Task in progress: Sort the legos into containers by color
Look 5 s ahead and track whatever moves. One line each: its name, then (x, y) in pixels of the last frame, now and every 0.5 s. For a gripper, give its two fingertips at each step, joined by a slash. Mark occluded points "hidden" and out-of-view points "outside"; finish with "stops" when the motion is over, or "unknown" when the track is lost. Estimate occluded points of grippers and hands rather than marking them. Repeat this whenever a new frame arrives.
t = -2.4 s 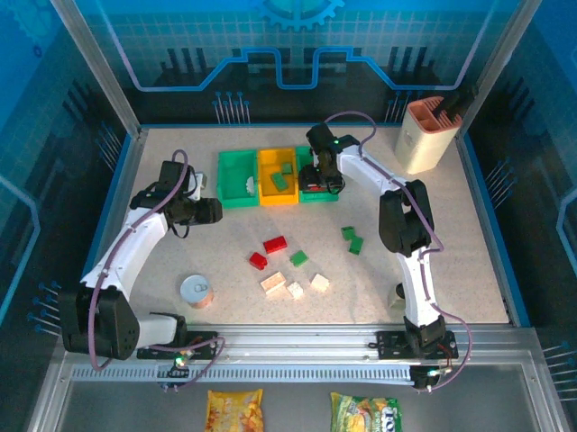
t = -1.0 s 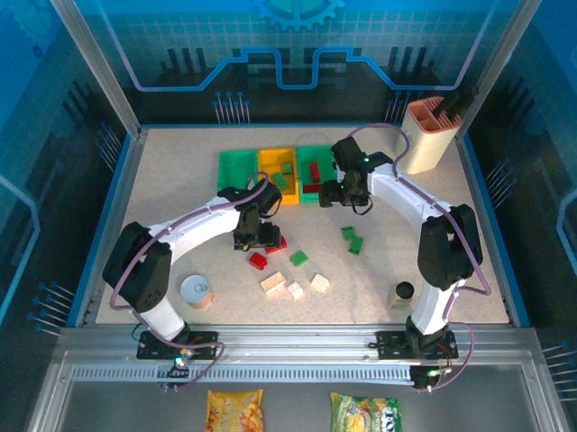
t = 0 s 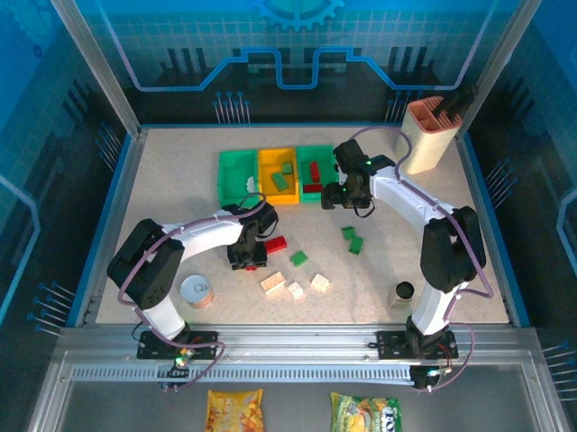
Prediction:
short red lego brick: (258, 261) (255, 261) (254, 257) hidden hidden hidden (320, 175) stops
robot's left gripper: (244, 268)/(258, 266) (246, 264)/(257, 264) (250, 250)/(261, 250) (268, 221)/(278, 221) (303, 189)/(312, 189) (322, 173)/(331, 173) (317, 170)/(331, 169) (303, 173)/(319, 173) (262, 225)/(285, 226) (262, 237)/(288, 236) (259, 245)/(285, 243)
robot's right gripper: (328, 205)/(350, 204) (329, 203)/(351, 202) (330, 201)/(352, 201) (339, 198)/(362, 198) (357, 200)/(380, 202) (366, 203)/(389, 205) (368, 206)/(392, 208) (363, 208)/(386, 210) (356, 223)/(378, 224) stops

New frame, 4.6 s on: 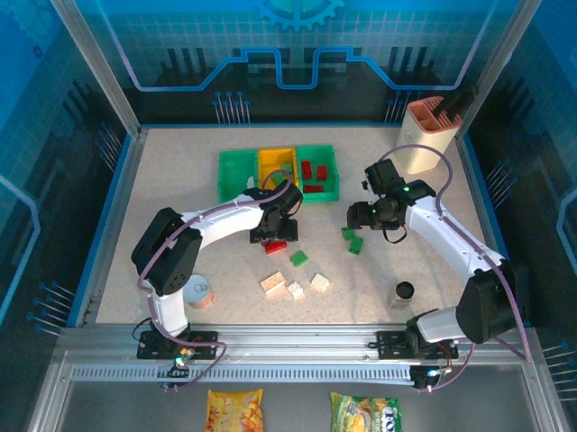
robot's left gripper: (263, 238)/(289, 237) (259, 245)/(285, 243) (261, 245)/(286, 243) (264, 244)/(288, 241) (264, 241)/(289, 239) (266, 249)/(290, 247) (265, 250)/(285, 249) (278, 230)/(297, 229) (308, 187)/(327, 187) (310, 162)/(328, 162) (309, 156)/(328, 155)
robot's right gripper: (354, 222)/(376, 222) (353, 223)/(376, 223) (353, 224)/(375, 224) (352, 225)/(374, 225) (352, 225)/(374, 225) (352, 225)/(374, 225) (352, 225)/(374, 225) (354, 224)/(377, 223) (363, 227)/(386, 227) (367, 228)/(391, 229) (373, 230)/(396, 231)

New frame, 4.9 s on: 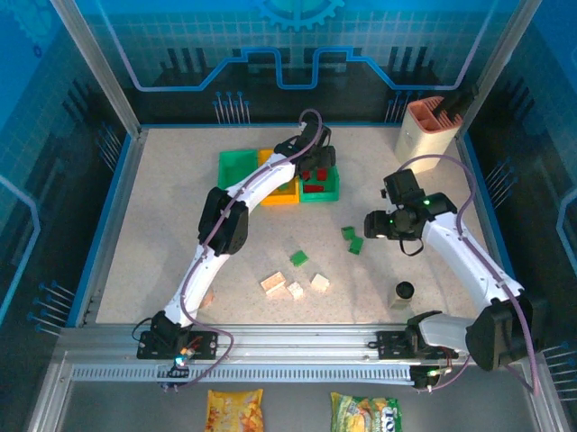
robot's left gripper: (310, 158)/(327, 157) (309, 152)/(330, 151) (306, 153)/(327, 153) (280, 200)/(302, 202) (257, 221)/(279, 222) (255, 220)/(277, 221) (251, 221)/(273, 221) (232, 226)/(253, 221) (220, 237)/(241, 229) (220, 241)/(240, 233) (221, 243)/(240, 234)
robot's right gripper: (371, 230)/(394, 231) (374, 231)/(398, 232) (373, 230)/(396, 231) (359, 230)/(381, 232) (349, 238)/(367, 241) (349, 243)/(364, 247) (352, 244)/(363, 247) (344, 232)/(354, 233) (300, 203)/(310, 202) (272, 188)/(281, 187) (265, 188)/(274, 187)

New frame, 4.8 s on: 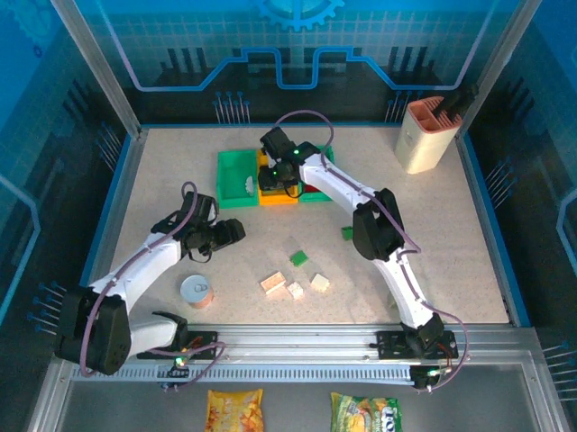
long cream lego brick: (273, 283) (273, 283) (273, 283) (273, 283) hidden hidden hidden hidden hidden (240, 180) (240, 182)
robot's left gripper: (221, 243)/(240, 234) (221, 244)/(240, 235) (232, 250)/(253, 244) (250, 270)/(271, 274) (254, 280)/(274, 291) (256, 277)/(270, 283) (256, 272)/(266, 276) (248, 243)/(257, 244) (236, 192)/(245, 190) (235, 180)/(244, 178) (235, 184)/(244, 183)
robot's right gripper: (264, 186)/(273, 185) (267, 189)/(279, 188) (271, 181)/(285, 179) (307, 188)/(322, 187) (324, 198)/(339, 197) (325, 197)/(340, 197) (326, 196)/(341, 196) (328, 195)/(343, 195) (330, 196)/(345, 196) (334, 198)/(349, 198) (341, 205)/(356, 204)

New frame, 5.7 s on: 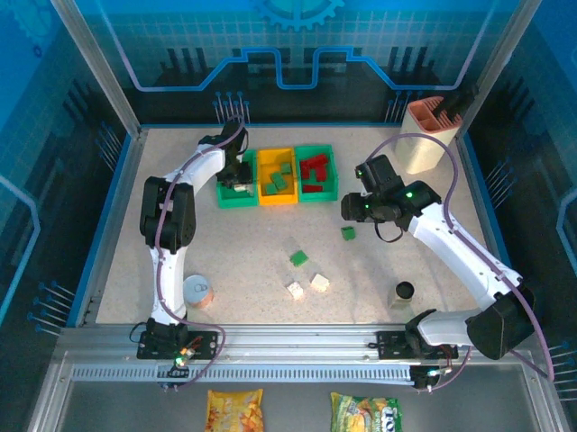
green lego brick: (348, 233) (348, 233) (348, 233) (348, 233) (348, 233) (349, 233) (343, 224) hidden hidden (269, 177) (269, 178)
robot's left gripper: (233, 183)/(245, 182) (229, 175)/(242, 174) (216, 194)/(230, 193) (205, 227)/(219, 227) (208, 221)/(222, 220) stops
robot's right gripper: (347, 209)/(363, 209) (344, 212)/(360, 212) (341, 226)/(357, 225) (340, 232)/(357, 230) (341, 236)/(356, 234) (344, 233)/(355, 231) (345, 230)/(353, 228) (311, 202)/(319, 200) (285, 183)/(293, 183) (269, 169)/(276, 169) (264, 170)/(277, 170)

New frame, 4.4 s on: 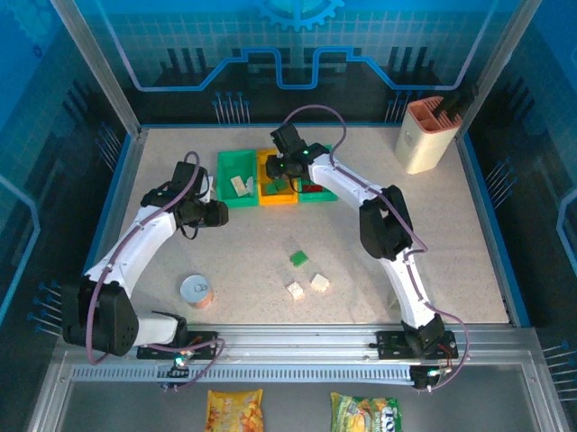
robot's left gripper: (210, 217)/(223, 216) (210, 217)/(223, 216) (211, 217)/(225, 217) (241, 226)/(255, 228) (281, 243)/(294, 251) (298, 247)/(310, 259) (293, 253)/(305, 266) (293, 257)/(302, 267) (294, 257)/(301, 264) (291, 232)/(299, 237) (276, 207)/(286, 207)
robot's right gripper: (271, 171)/(279, 171) (263, 170)/(276, 170) (271, 160)/(285, 160) (299, 181)/(313, 180) (343, 194)/(358, 194) (365, 199)/(380, 200) (370, 204)/(385, 205) stops

